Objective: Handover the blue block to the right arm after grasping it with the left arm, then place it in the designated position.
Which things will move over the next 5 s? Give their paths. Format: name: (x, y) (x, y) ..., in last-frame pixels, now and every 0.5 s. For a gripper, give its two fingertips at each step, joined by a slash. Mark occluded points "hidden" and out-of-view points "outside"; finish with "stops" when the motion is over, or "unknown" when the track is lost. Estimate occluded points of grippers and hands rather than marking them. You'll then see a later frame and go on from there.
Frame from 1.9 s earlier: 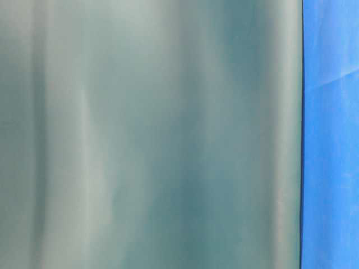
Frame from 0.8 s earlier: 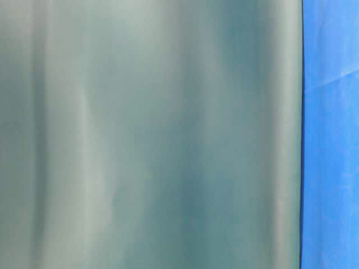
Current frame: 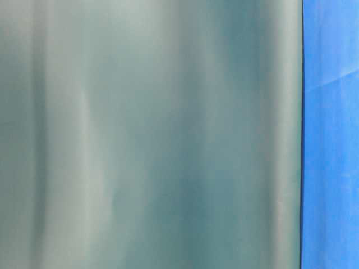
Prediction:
left gripper: outside (118, 186)/(131, 179) (130, 70)/(141, 84) (149, 41)/(157, 60) (203, 43)/(201, 63) (225, 50)/(217, 67) (227, 52)/(218, 68) (227, 52)/(218, 68) (253, 53)/(238, 71) (306, 50)/(288, 70) (358, 46)/(358, 67)

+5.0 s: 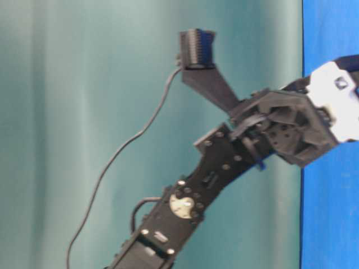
blue block: hidden hidden hidden hidden hidden (250, 75) (198, 69) (190, 69) (188, 69) (167, 77) (137, 96)
left gripper: (358, 46)/(358, 67) (358, 52)/(358, 71) (358, 57)/(358, 74) (358, 59)/(358, 74) (336, 66)/(328, 78) (275, 68)/(261, 78) (221, 61)/(208, 73) (212, 61)/(200, 74) (211, 61)/(199, 74) (188, 66)/(180, 80) (155, 83)/(153, 96)

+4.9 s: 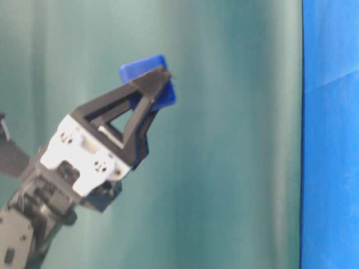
blue block: (148, 84) (103, 136) (107, 165) (107, 170) stops
left gripper: (167, 71)/(162, 85) (114, 120)/(122, 131) (115, 152)/(126, 156) (114, 156)/(126, 159) stops
right gripper: outside outside outside outside outside outside outside outside outside (66, 75)/(136, 62) (67, 134)/(138, 120)

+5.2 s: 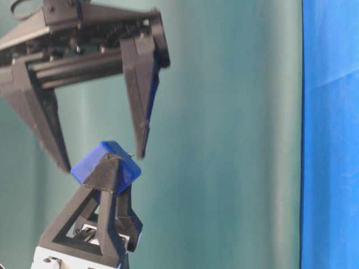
blue block: (105, 170) (105, 170) (106, 170) (108, 170) (110, 169) (112, 164) (110, 115) (108, 79) (107, 66) (107, 61) (107, 54)
left gripper: (113, 155)/(125, 159) (113, 156)/(126, 160) (115, 156)/(127, 160) (117, 156)/(128, 160) (116, 156)/(129, 160) (112, 156)/(129, 160) (114, 173)/(131, 170) (114, 183)/(131, 177) stops
right gripper: (68, 171)/(140, 157) (67, 200)/(139, 186) (73, 200)/(140, 185) (79, 199)/(142, 184) (85, 198)/(144, 182) (87, 192)/(145, 176) (90, 143)/(142, 126) (90, 108)/(139, 91) (90, 96)/(134, 78) (92, 92)/(123, 75) (102, 81)/(103, 74)

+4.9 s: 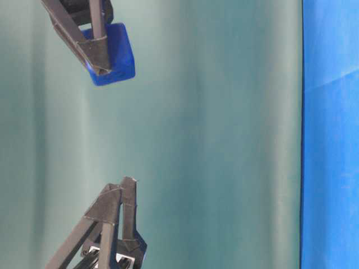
blue block: (107, 54) (108, 53) (108, 53) (108, 53) (123, 44) (159, 21) (167, 15) (169, 14) (230, 25) (306, 49) (358, 84)
right gripper: (101, 80)/(103, 74) (108, 83)/(99, 75) (108, 83)/(99, 75) (109, 83)/(99, 75) (124, 74)/(117, 65) (162, 51)/(163, 42) (170, 46)/(173, 37) (172, 45)/(176, 36) (231, 55)/(242, 46) (305, 78)/(324, 70) (358, 107)/(358, 102)

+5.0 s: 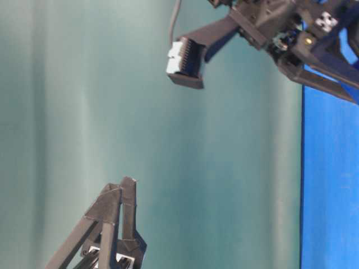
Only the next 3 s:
right gripper: (358, 106)/(358, 101) (358, 116)/(358, 112) (358, 117)/(358, 116) (330, 112)/(343, 110) (285, 98)/(303, 95) (221, 72)/(231, 68) (160, 48)/(162, 43)

